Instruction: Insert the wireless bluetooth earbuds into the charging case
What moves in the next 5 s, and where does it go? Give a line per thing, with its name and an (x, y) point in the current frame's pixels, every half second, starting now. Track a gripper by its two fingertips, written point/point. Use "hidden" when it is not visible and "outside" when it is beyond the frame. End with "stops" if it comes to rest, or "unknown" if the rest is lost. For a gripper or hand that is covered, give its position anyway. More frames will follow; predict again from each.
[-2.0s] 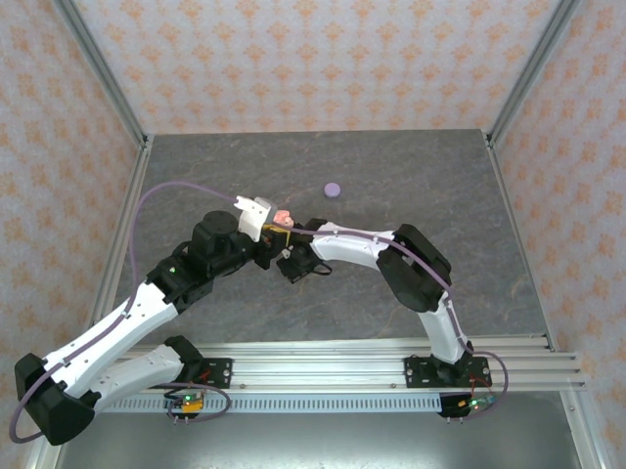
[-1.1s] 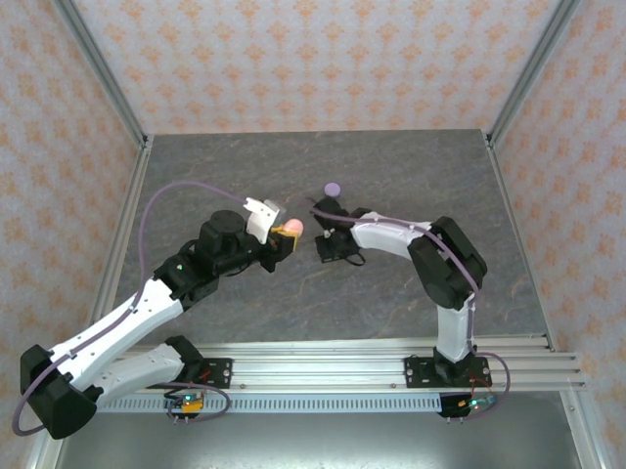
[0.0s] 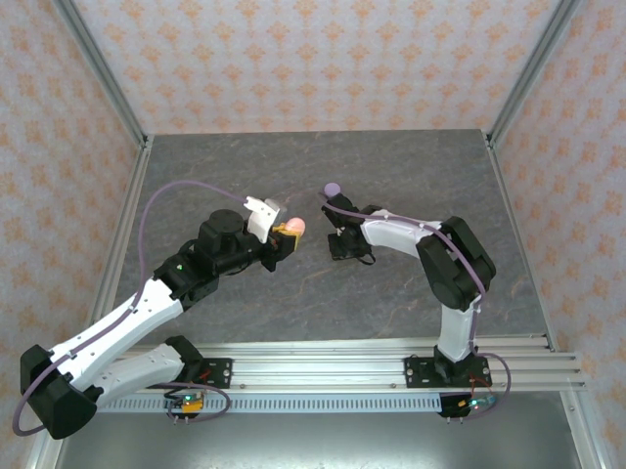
pink charging case: (294, 227) (300, 231) (308, 231) (316, 231) (322, 233) (324, 234) (315, 230) (308, 226) stops
robot's left gripper: (293, 230)/(297, 233) (298, 234)/(302, 237) (309, 232)/(313, 235) (317, 233)/(320, 236) (321, 237)/(324, 241) (322, 240)/(326, 244) (313, 235)/(317, 239) (307, 231)/(311, 235) stops
robot's right gripper: (339, 253)/(349, 251) (338, 240)/(356, 238) (342, 229)/(358, 228) (331, 231)/(343, 229) (329, 231)/(341, 230) (334, 226)/(347, 226) (350, 225)/(367, 227) (346, 251)/(362, 254) (341, 260)/(357, 264) (348, 263)/(364, 266) (346, 258)/(361, 261)

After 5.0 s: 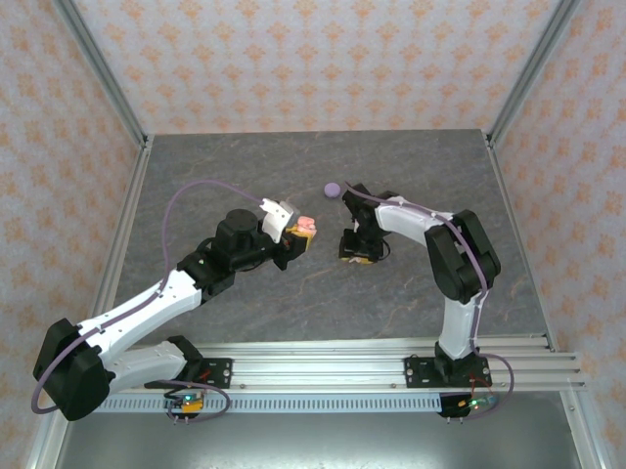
robot's right gripper: (346, 258)/(361, 261) (343, 256)/(355, 257) (338, 251)/(351, 252) (337, 253)/(351, 256) (339, 257)/(351, 260) (342, 258)/(350, 260) (341, 252)/(351, 254) stops

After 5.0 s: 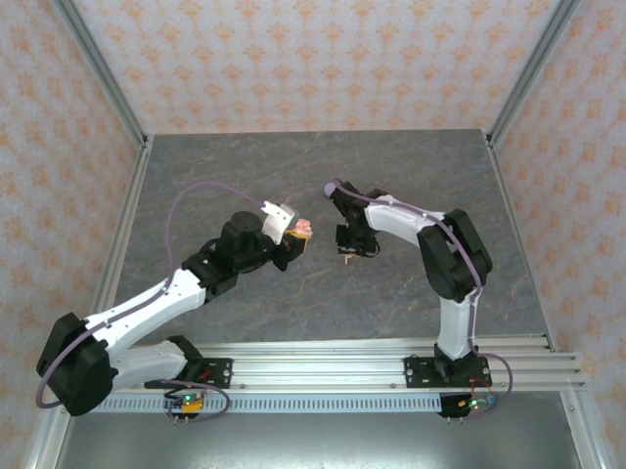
pink charging case: (303, 228) (309, 236) (319, 231) (329, 225) (333, 222) stops
pink earbud: (347, 258) (352, 239) (347, 228) (342, 216) (339, 213) (337, 216) (337, 217) stops
robot's left gripper: (302, 233)/(306, 237) (308, 242)/(313, 245) (322, 240)/(326, 242) (331, 231)/(334, 233) (334, 229)/(338, 231) (336, 226)/(339, 228) (336, 225)/(339, 227) (335, 227)/(338, 229) stops
robot's right gripper: (347, 253)/(353, 253) (354, 233)/(360, 235) (346, 211)/(351, 212) (344, 203)/(349, 205) (341, 205)/(346, 206) (338, 207)/(343, 208) (336, 210)/(341, 211) (336, 212)/(342, 213) (337, 213)/(342, 214) (335, 214)/(341, 215) (341, 211)/(347, 211)

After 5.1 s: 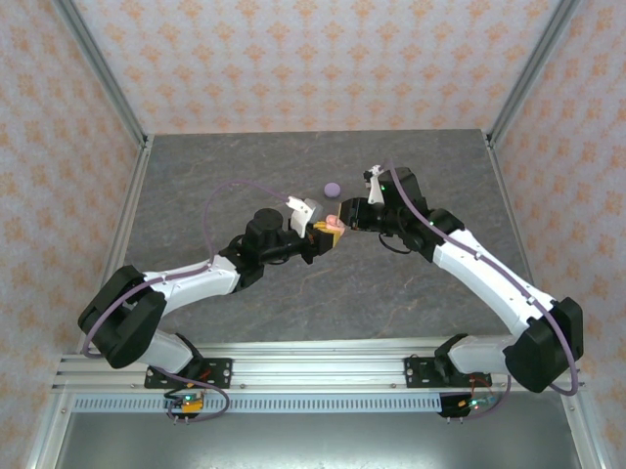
pink charging case: (335, 224) (335, 224) (336, 221) (335, 220) (334, 219) (333, 218) (335, 220) (338, 221) (340, 226) (342, 231) (343, 236)
pink earbud: (336, 222) (337, 222) (338, 219) hidden hidden hidden hidden (340, 221) (342, 225) (344, 230) (346, 234)
robot's left gripper: (334, 230)/(338, 233) (335, 230)/(339, 233) (337, 226)/(340, 229) (337, 225)/(341, 228) (335, 224)/(339, 227) (334, 224)/(338, 227) (336, 224)/(340, 227) (338, 227)/(342, 230) (339, 235)/(342, 240) (342, 244)/(344, 250) (341, 242)/(344, 247)
robot's right gripper: (341, 211)/(347, 212) (340, 212)/(346, 213) (339, 213)/(344, 214) (336, 214)/(346, 215) (334, 217)/(345, 218) (332, 218)/(343, 220) (330, 217)/(339, 219) (336, 213)/(345, 214) (352, 208)/(356, 209) (343, 216)/(345, 217) (338, 221)/(339, 222)

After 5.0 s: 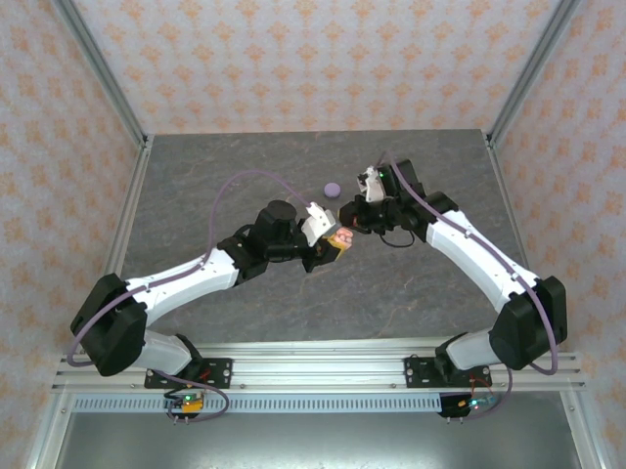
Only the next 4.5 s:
pink charging case: (343, 236) (336, 230) (327, 222) (324, 221) (329, 231) stops
robot's left gripper: (341, 242)/(344, 247) (336, 237)/(340, 242) (327, 224)/(332, 227) (323, 225)/(328, 226) (327, 238)/(335, 237) (303, 230)/(325, 230) (224, 213)/(255, 213) (180, 218)/(217, 217) (188, 219)/(223, 218) (194, 220)/(228, 219)
robot's right gripper: (337, 221)/(338, 222) (338, 221)/(339, 221) (364, 217)/(366, 218) (380, 224)/(382, 225) (380, 225)/(383, 226) (395, 224)/(404, 227) (433, 219)/(453, 225) (444, 220)/(466, 228) (434, 216)/(457, 223) (432, 217)/(455, 224)

